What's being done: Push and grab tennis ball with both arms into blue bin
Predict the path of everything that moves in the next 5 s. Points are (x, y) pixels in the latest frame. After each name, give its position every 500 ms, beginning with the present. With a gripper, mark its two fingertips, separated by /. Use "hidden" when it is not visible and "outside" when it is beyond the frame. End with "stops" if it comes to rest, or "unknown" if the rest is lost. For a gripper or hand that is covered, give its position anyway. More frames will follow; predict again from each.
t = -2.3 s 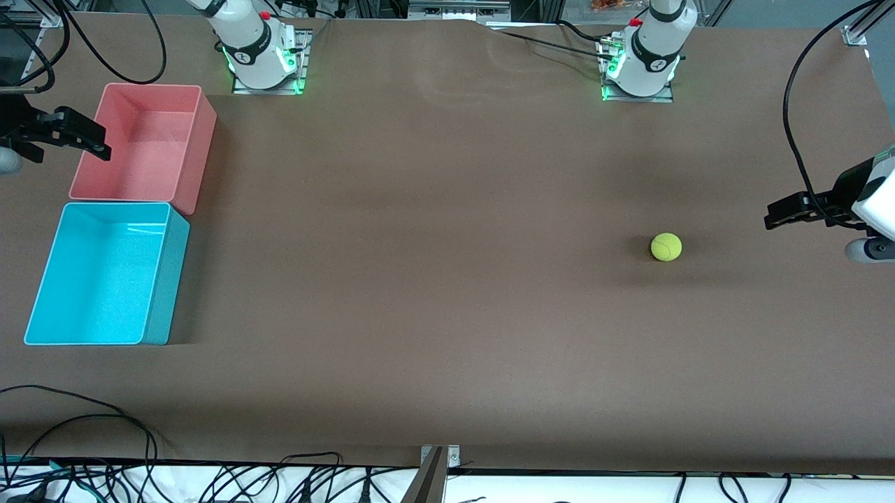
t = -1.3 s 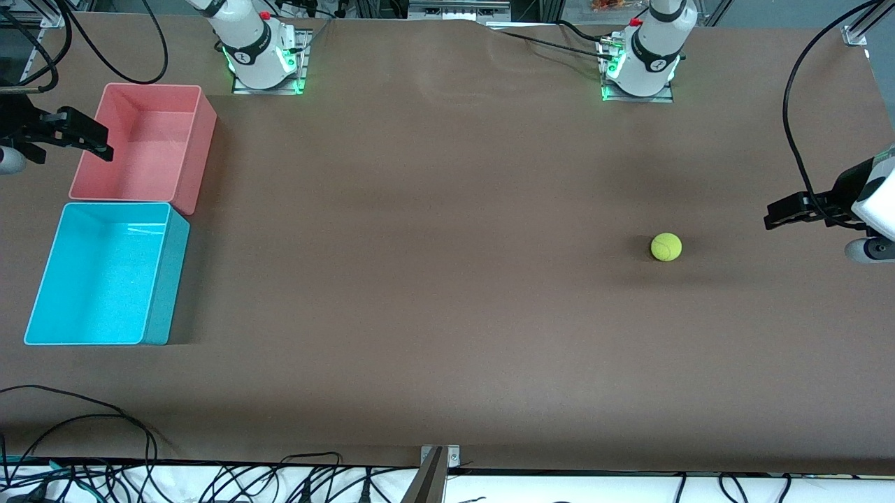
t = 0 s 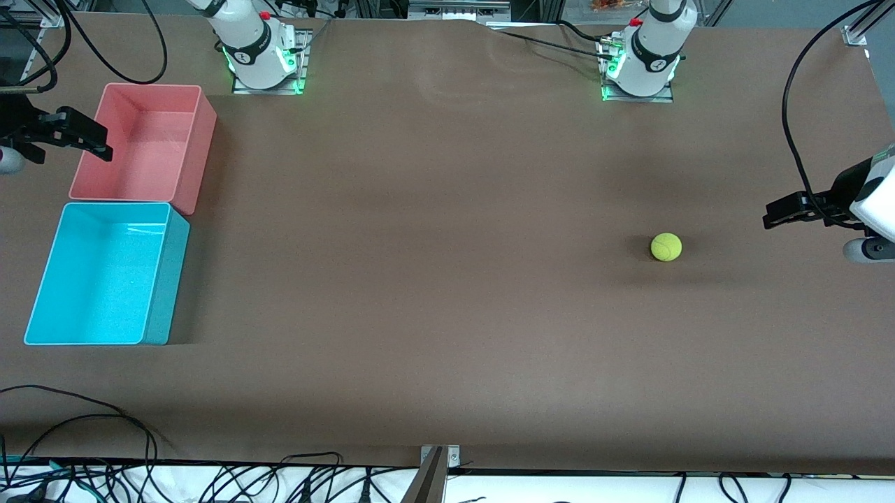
robot's left gripper: (767, 222)/(822, 220) (767, 222)/(822, 220) (767, 222)/(822, 220) (767, 222)/(821, 220) (766, 222)/(821, 220) (766, 222)/(821, 220) (768, 223)/(815, 221) (780, 222)/(794, 222) (786, 218)/(787, 218) (770, 234)/(771, 233) (748, 249)/(748, 249)

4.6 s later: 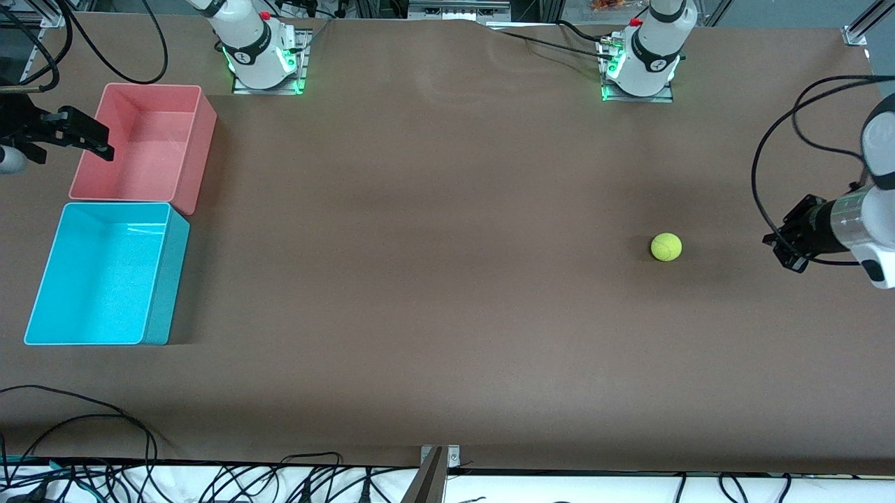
yellow-green tennis ball: (666, 247) (666, 247) (666, 247) (666, 247) (666, 247) (666, 247) (666, 247) (582, 242) (478, 235) (385, 225) (301, 212)
robot's left gripper: (766, 241)/(766, 241) (747, 248)/(747, 248) (718, 245)/(718, 245) (702, 244)/(702, 244) (691, 246)/(691, 245) (717, 242)/(717, 241) (728, 242)/(728, 241) (636, 239)/(636, 239) (651, 240)/(651, 240) (702, 256)/(702, 255) (743, 257)/(743, 257)

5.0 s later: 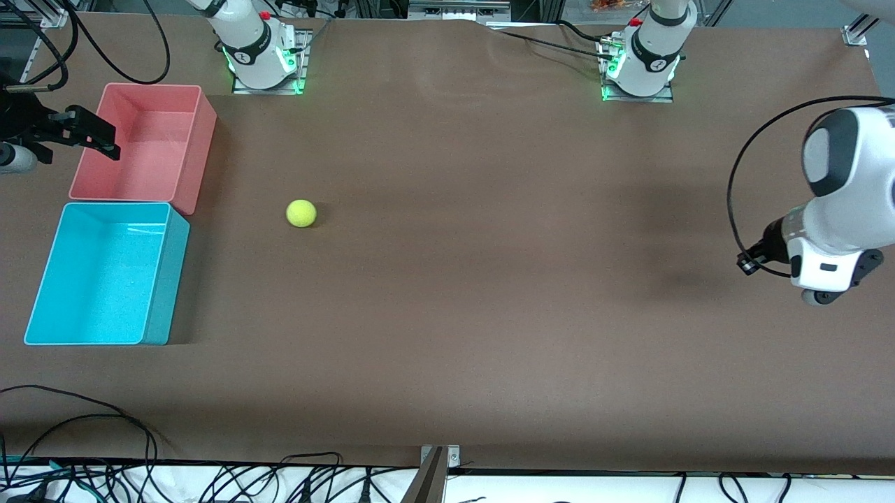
yellow-green tennis ball: (301, 212) (238, 204) (208, 198) (217, 201) (223, 203) (223, 204) (225, 204) (227, 205) (219, 206) (174, 211) (132, 216)
robot's left gripper: (743, 257)/(743, 257) (794, 232)/(794, 232) (799, 219)/(807, 218) (788, 221)/(837, 217) (797, 224)/(857, 219) (799, 209)/(860, 205) (747, 183)/(805, 184) (733, 184)/(790, 184) (730, 183)/(786, 183) (737, 184)/(794, 186) (750, 185)/(812, 187)
robot's right gripper: (53, 158)/(115, 154) (78, 162)/(138, 156) (95, 182)/(152, 177) (125, 201)/(176, 196) (161, 204)/(206, 199) (187, 201)/(226, 196) (200, 202)/(237, 198) (214, 203)/(243, 200) (212, 204)/(237, 201) (161, 210)/(191, 209) (117, 215)/(147, 213)

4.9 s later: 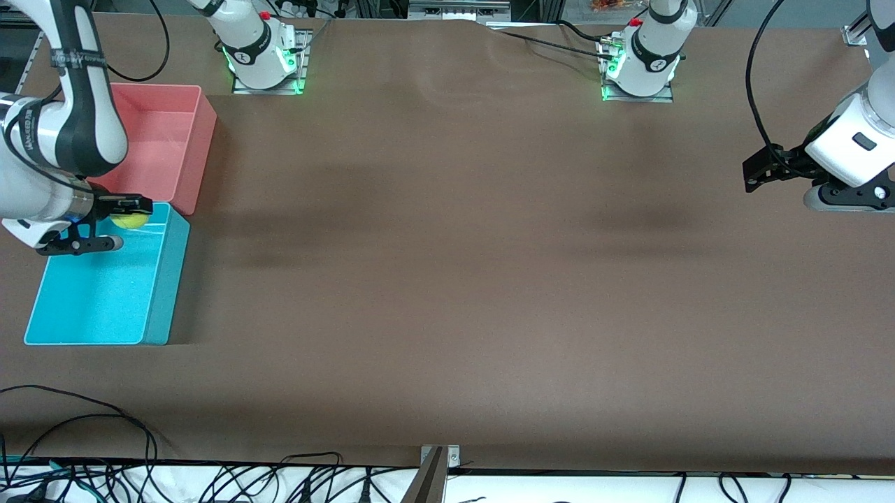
yellow-green tennis ball: (130, 214) (141, 225) (144, 227) stops
robot's right gripper: (118, 212)/(148, 210) (130, 224)/(157, 222) (133, 227)/(160, 225) (137, 229)/(163, 227) (122, 232)/(160, 229) (63, 217)/(110, 214) (70, 212)/(127, 209) (71, 207)/(127, 202) (71, 174)/(125, 170) (66, 158)/(120, 154) (68, 159)/(122, 155)

